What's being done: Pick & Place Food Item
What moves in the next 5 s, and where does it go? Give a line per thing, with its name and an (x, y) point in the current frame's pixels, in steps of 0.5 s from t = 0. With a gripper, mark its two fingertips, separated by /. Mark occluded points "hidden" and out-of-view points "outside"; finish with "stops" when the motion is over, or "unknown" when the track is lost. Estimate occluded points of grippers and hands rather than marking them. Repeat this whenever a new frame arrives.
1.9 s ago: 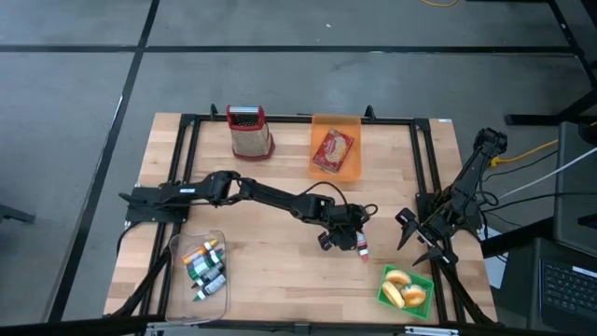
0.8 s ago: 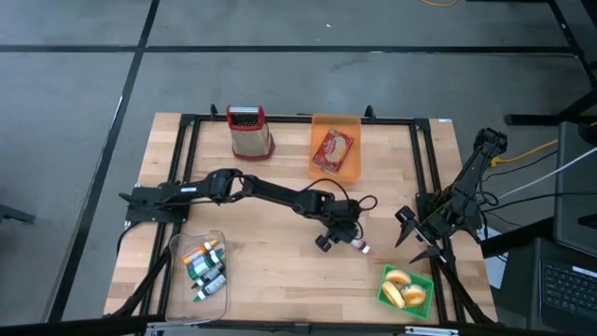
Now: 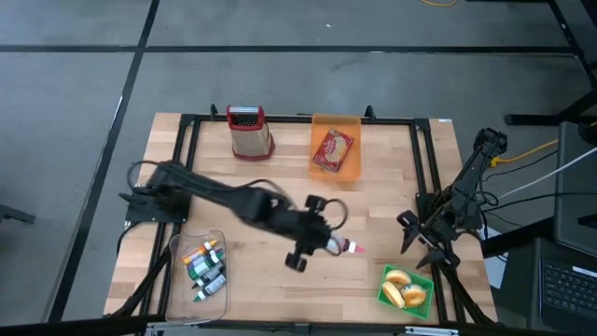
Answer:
pink-capped paint bottle: (342, 245) (297, 252) (263, 253) (238, 253) (215, 253) (198, 248) (199, 246) (203, 251) stops
robot's left gripper: (328, 235)/(325, 245) (287, 250)/(287, 262) (262, 251)/(262, 262) (230, 259)/(230, 268) (207, 267)/(207, 276) (189, 250)/(190, 258) (191, 243)/(194, 253) (198, 242)/(201, 257) (222, 233)/(222, 251) (259, 238)/(256, 259) (266, 258)/(256, 276)
robot's right gripper: (416, 268)/(402, 254) (423, 272)/(407, 259) (427, 274)/(410, 262) (427, 274)/(409, 262) (421, 271)/(405, 258) (416, 268)/(401, 254) (414, 266)/(400, 252) (427, 272)/(410, 259) (451, 276)/(430, 268) (483, 281)/(463, 280) (499, 278)/(479, 283)

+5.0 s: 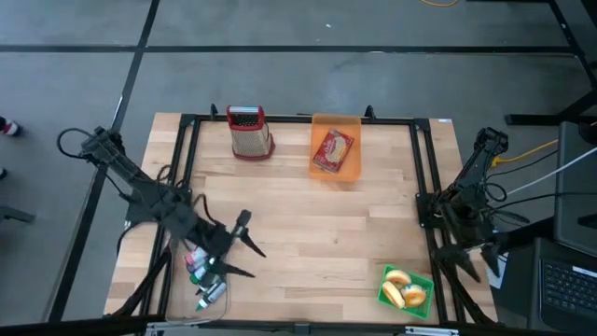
robot's left gripper: (266, 258)/(256, 276) (238, 225)/(228, 240) (232, 223)/(223, 236) (232, 223)/(222, 237) (237, 214)/(229, 227) (244, 207)/(239, 220) (242, 211)/(237, 224) stops
robot's right gripper: (499, 278)/(479, 283) (487, 279)/(469, 282) (406, 257)/(394, 242) (402, 245)/(392, 229) (413, 259)/(399, 245) (401, 259)/(389, 245) (391, 258)/(382, 243) (394, 262)/(383, 248) (461, 274)/(440, 268) (425, 267)/(409, 256) (415, 261)/(401, 248)

